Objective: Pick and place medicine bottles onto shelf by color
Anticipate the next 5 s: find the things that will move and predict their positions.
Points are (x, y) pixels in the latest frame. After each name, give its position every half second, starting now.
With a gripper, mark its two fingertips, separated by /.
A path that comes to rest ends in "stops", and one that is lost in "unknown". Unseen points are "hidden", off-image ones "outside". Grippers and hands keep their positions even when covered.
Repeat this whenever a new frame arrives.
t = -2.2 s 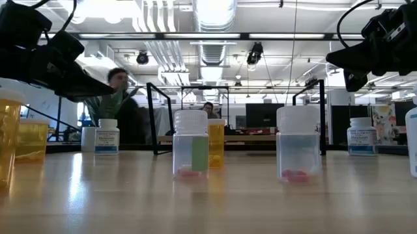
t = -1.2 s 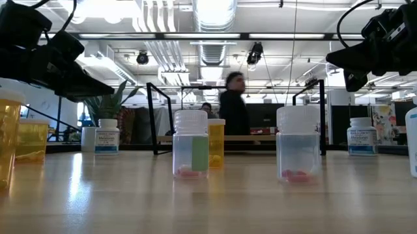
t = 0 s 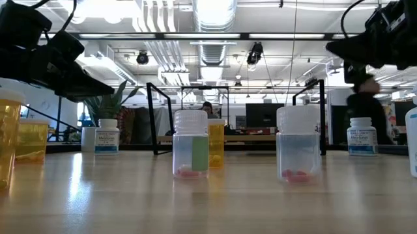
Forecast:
white bottle with blue label: (416, 140) (416, 140) (416, 140) (409, 132) (400, 121) (392, 111) (295, 100) (264, 105) (276, 122) stops
robot's right gripper: (326, 60)/(326, 60) (318, 53)/(316, 55) (353, 64)/(343, 78) outside/(395, 89) outside (386, 104)/(371, 107) (253, 80)/(252, 80) (278, 105)/(276, 104) (283, 118)/(279, 117) (287, 116)/(283, 114) (284, 89)/(282, 87)

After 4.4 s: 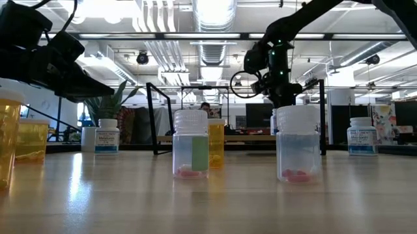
robot's right gripper: (286, 118)/(282, 116) (285, 97)/(283, 94) (289, 49)/(288, 53) (352, 76)/(352, 80) (376, 108)/(377, 108) (407, 105)/(400, 110) outside outside outside outside (328, 75)/(325, 80)

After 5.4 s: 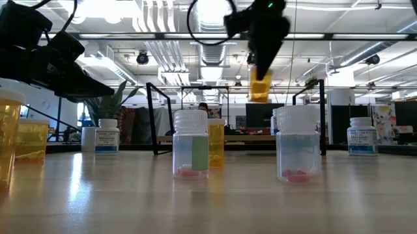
wide amber pill bottle: (260, 84) (245, 110) (241, 118) (239, 121) (238, 122) stops
robot's right gripper: (259, 82)/(258, 82) (245, 110)/(246, 110) (240, 115)/(240, 115) (237, 117)/(237, 116) (236, 110)/(237, 110) (232, 98)/(233, 99) (232, 103)/(232, 103) (234, 111)/(234, 111) (232, 109)/(232, 109) (237, 93)/(238, 94) (248, 98)/(252, 101)

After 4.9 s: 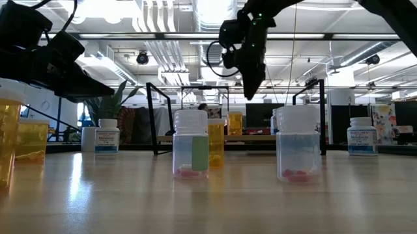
slim amber pill bottle: (216, 143) (216, 143) (216, 143) (216, 143) (216, 143) (216, 143) (216, 143) (216, 143) (216, 141) (211, 124) (185, 88)
robot's right gripper: (248, 96)/(251, 99) (237, 93)/(243, 97) (227, 115)/(228, 115) (234, 118)/(234, 118) (241, 119)/(241, 119) (234, 104)/(234, 104) (243, 100)/(242, 100) (240, 133)/(236, 134) (201, 136)/(200, 136) (196, 111)/(196, 112) (182, 71)/(185, 71)

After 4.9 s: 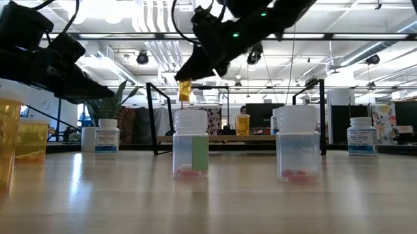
robot's right gripper: (178, 75)/(181, 76) (196, 95)/(199, 96) (190, 115)/(193, 116) (192, 116)/(197, 116) (194, 99)/(200, 99) (217, 79)/(221, 79) (286, 86)/(285, 90) (393, 98)/(395, 97) (371, 109)/(379, 105) (359, 121)/(366, 114) (361, 125)/(366, 121)

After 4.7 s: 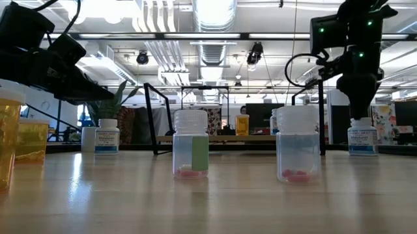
white melatonin bottle: (362, 136) (363, 136) (362, 136) (362, 136) (362, 136) (362, 136) (329, 122) (285, 110) (281, 115) (281, 119) (282, 121)
robot's right gripper: (358, 124)/(364, 117) (364, 125)/(367, 123) (352, 109)/(352, 116) (339, 90)/(348, 97) (359, 112)/(377, 111) (352, 132)/(366, 127) (331, 127)/(337, 128) (273, 96)/(273, 96) (285, 111)/(282, 110) (283, 115)/(278, 114) (287, 115)/(282, 112)

